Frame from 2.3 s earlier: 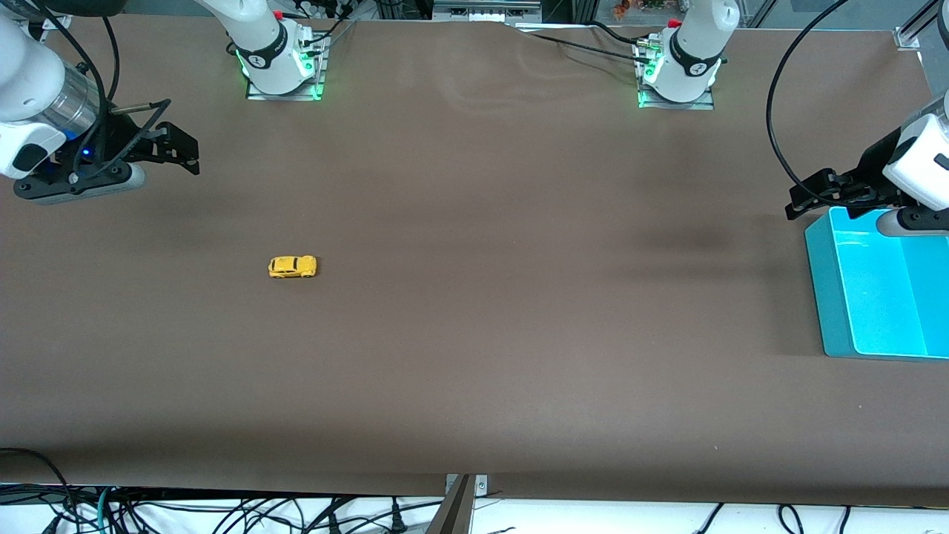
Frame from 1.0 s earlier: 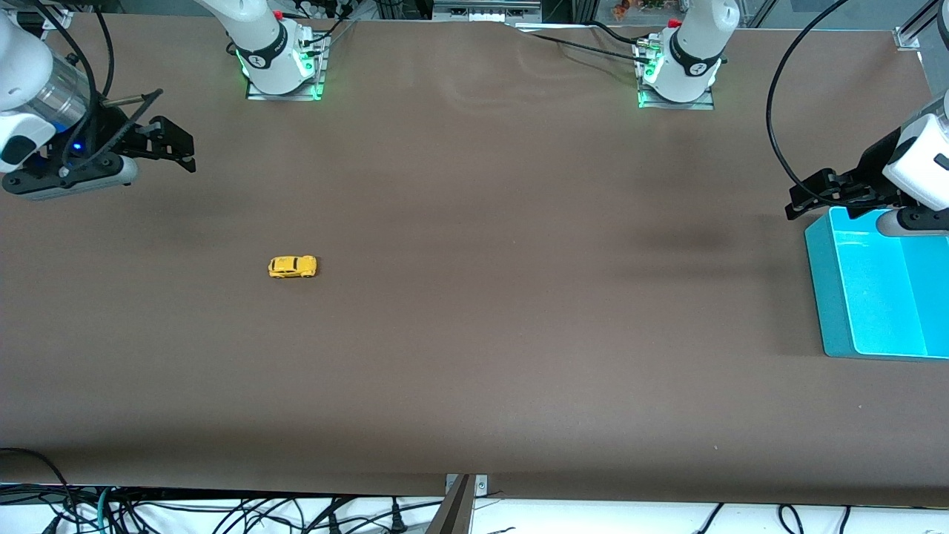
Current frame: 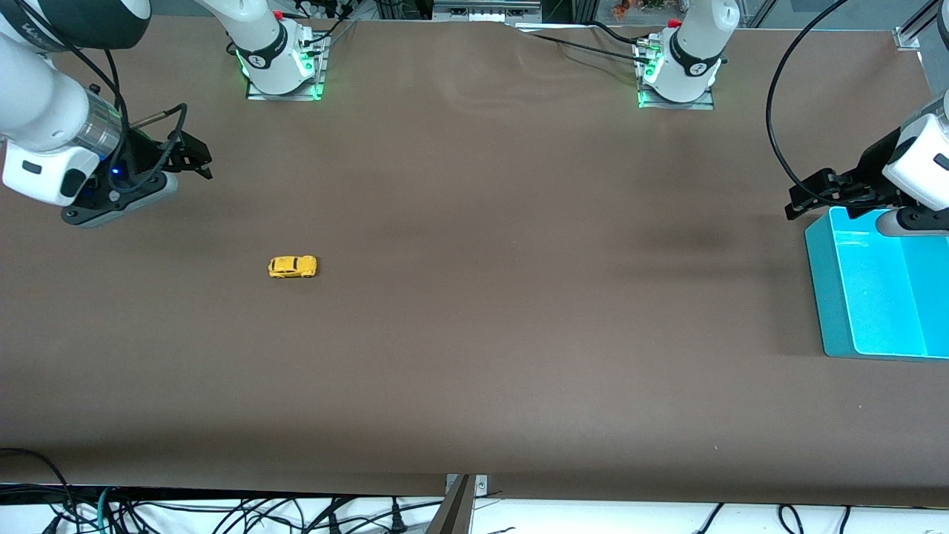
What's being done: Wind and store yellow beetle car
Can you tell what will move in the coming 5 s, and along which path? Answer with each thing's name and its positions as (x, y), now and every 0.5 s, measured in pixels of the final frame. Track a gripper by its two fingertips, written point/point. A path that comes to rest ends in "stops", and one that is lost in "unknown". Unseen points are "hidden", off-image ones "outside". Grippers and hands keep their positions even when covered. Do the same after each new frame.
yellow beetle toy car: (294, 267) (294, 267) (294, 267) (294, 267) (294, 267) (294, 267) (294, 267) (294, 267) (294, 267) (290, 268) (273, 268)
robot's right gripper: (152, 197)/(206, 174) (179, 222)/(219, 184) (234, 267)/(251, 223) (266, 283)/(273, 243) (273, 291)/(279, 254) (280, 288)/(285, 253) (284, 284)/(288, 252) (287, 279)/(290, 256) (287, 276)/(290, 259) (287, 276)/(289, 259) (268, 277)/(270, 259)

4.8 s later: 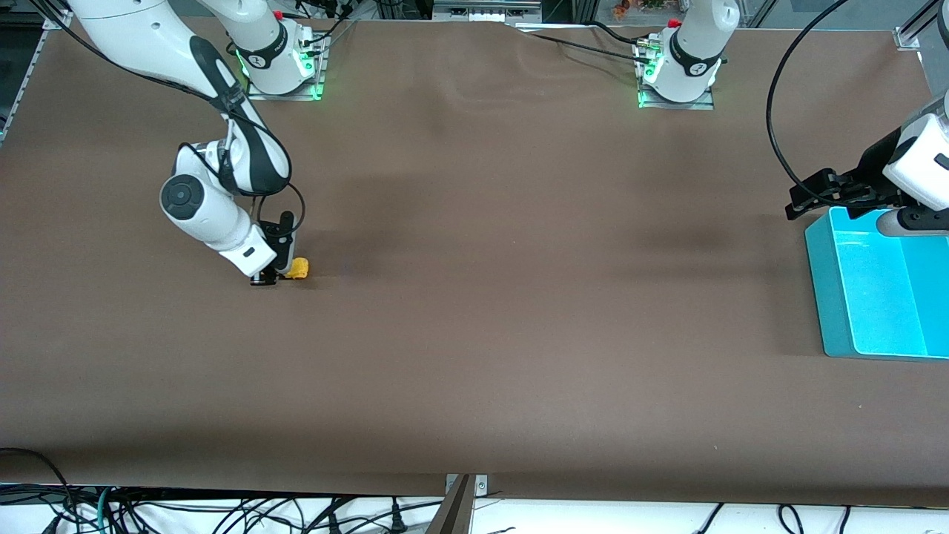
yellow beetle toy car: (285, 268) (260, 268) (239, 268) (266, 266) (363, 264) (460, 261) (563, 258) (621, 256) (633, 255) stops
robot's left gripper: (791, 213)/(846, 213) (791, 213)/(846, 213) (791, 213)/(846, 213) (791, 213)/(846, 213) (791, 213)/(846, 213) (791, 213)/(846, 213) (791, 213)/(847, 213) (791, 213)/(847, 213) (780, 219)/(834, 219) (735, 223)/(787, 237) (690, 248)/(720, 288)
robot's right gripper: (279, 277)/(282, 259) (255, 277)/(257, 260) (230, 277)/(232, 260) (232, 279)/(235, 255) (232, 294)/(233, 253) (179, 277)/(197, 232) (113, 217)/(161, 179) (95, 163)/(153, 144) stops

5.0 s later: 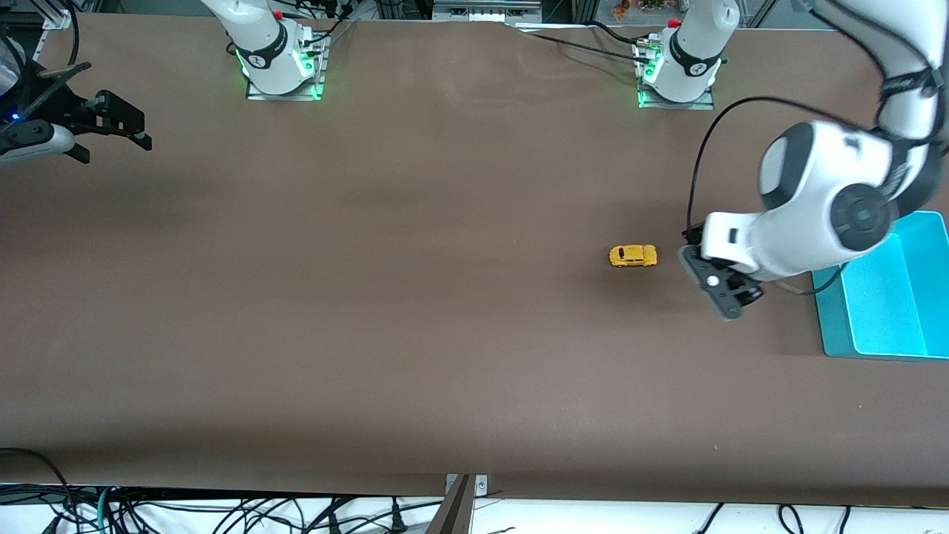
yellow beetle toy car: (633, 255) (633, 255) (633, 255) (633, 255) (633, 255) (636, 259) (659, 262) (718, 261) (792, 258) (867, 256) (874, 266)
robot's left gripper: (686, 251)/(714, 291) (652, 261)/(664, 301) (630, 252)/(633, 290) (627, 241)/(630, 276) (630, 238)/(633, 272) (634, 251)/(635, 266) (650, 253)/(652, 268) (737, 254)/(739, 271) (863, 249)/(865, 266) (891, 244)/(892, 261) (871, 264)/(873, 279)

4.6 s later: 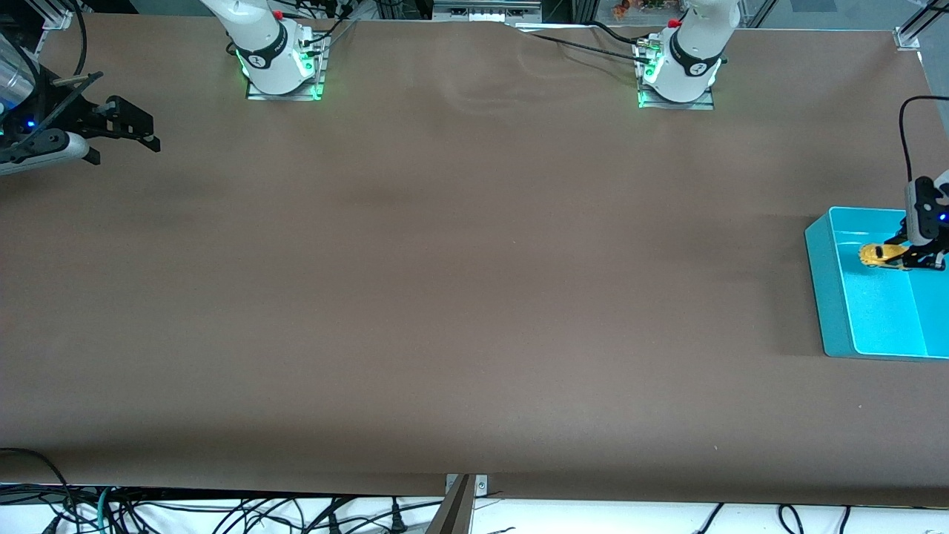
yellow beetle toy car: (882, 255) (872, 268) (864, 280) stops
robot's left gripper: (888, 247)/(889, 263) (866, 266)/(868, 282) (858, 273)/(860, 289) (884, 262)/(894, 300) (844, 257)/(871, 298) (784, 246)/(830, 274) (785, 234)/(843, 248) (788, 203)/(847, 206) (792, 192)/(852, 194) stops

